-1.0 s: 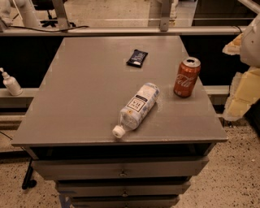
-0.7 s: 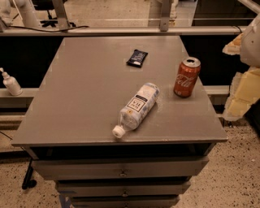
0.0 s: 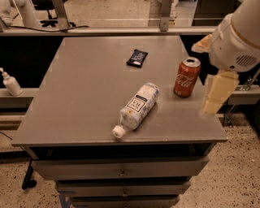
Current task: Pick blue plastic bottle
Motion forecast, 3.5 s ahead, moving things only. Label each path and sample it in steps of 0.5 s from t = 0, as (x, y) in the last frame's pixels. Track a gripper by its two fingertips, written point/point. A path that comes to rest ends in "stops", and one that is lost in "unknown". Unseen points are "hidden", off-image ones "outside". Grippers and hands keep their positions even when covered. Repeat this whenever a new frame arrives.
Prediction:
clear plastic bottle with blue-white label: (138, 108) (138, 108) (138, 108) (138, 108) (138, 108) (136, 109) (132, 105) (127, 98)
robot gripper: (192, 49)/(204, 117) (161, 55)/(182, 118) (138, 61)/(167, 120) (130, 75)/(159, 124) (122, 88)/(151, 128) (126, 96)/(144, 122) (125, 94)/(139, 117) (122, 88)/(134, 111)

